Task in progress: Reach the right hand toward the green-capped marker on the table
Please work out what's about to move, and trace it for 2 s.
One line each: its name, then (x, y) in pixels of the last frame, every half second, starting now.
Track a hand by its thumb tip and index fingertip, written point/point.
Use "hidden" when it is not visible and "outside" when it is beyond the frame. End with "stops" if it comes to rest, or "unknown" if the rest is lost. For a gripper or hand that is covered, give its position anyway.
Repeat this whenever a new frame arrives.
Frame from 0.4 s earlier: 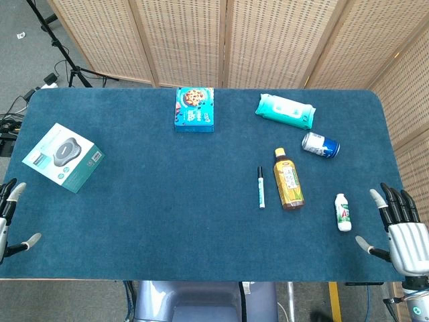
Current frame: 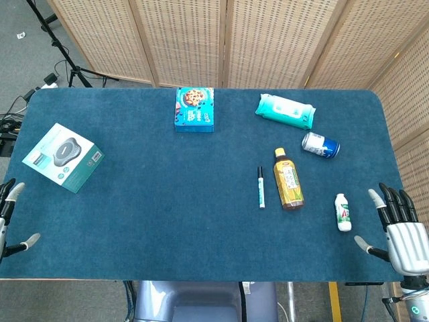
left robot hand: (38, 235)/(23, 184) (39, 232)/(25, 181) (41, 226)/(27, 176) stops
right robot hand: (355, 237)/(370, 191) (355, 212)/(356, 179) (314, 213)/(302, 187) (286, 215)/(269, 193) (276, 216)/(259, 195)

